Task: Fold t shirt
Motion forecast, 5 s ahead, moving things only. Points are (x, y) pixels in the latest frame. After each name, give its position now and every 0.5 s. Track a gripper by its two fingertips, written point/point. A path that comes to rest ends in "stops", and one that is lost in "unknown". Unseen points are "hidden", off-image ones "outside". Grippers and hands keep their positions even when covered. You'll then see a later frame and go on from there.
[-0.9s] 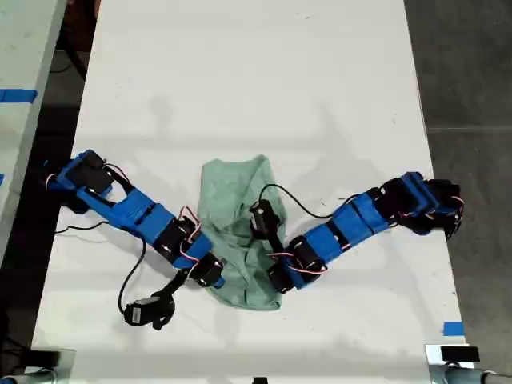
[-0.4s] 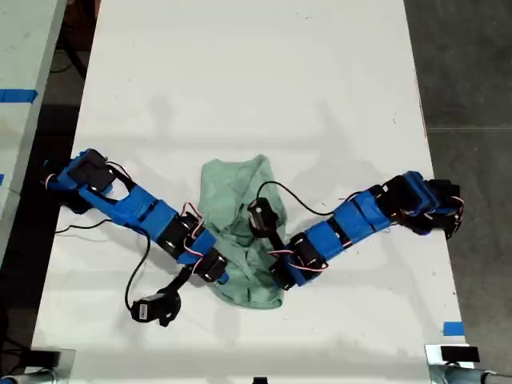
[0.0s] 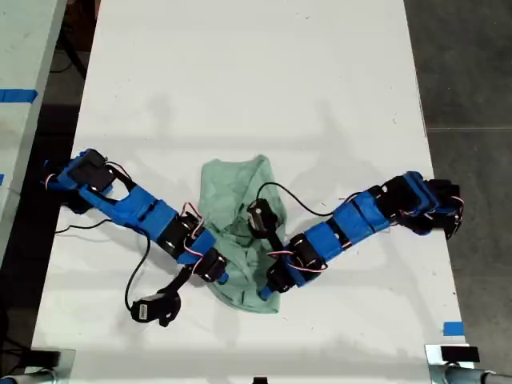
robot's left gripper: (228, 281)/(228, 282) (228, 281)/(228, 282) (237, 265)/(238, 266) (236, 198)/(237, 198) (220, 218)/(220, 218) (217, 231)/(230, 237) (198, 211)/(207, 214) (158, 192)/(158, 192) (167, 215)/(168, 215) stops
robot's right gripper: (277, 280)/(263, 289) (279, 286)/(278, 287) (268, 277)/(267, 277) (268, 197)/(267, 198) (292, 209)/(291, 209) (295, 216)/(275, 227) (296, 213)/(277, 222) (357, 213)/(348, 214) (359, 219)/(358, 219) (358, 223)/(357, 223) (352, 232)/(350, 236)

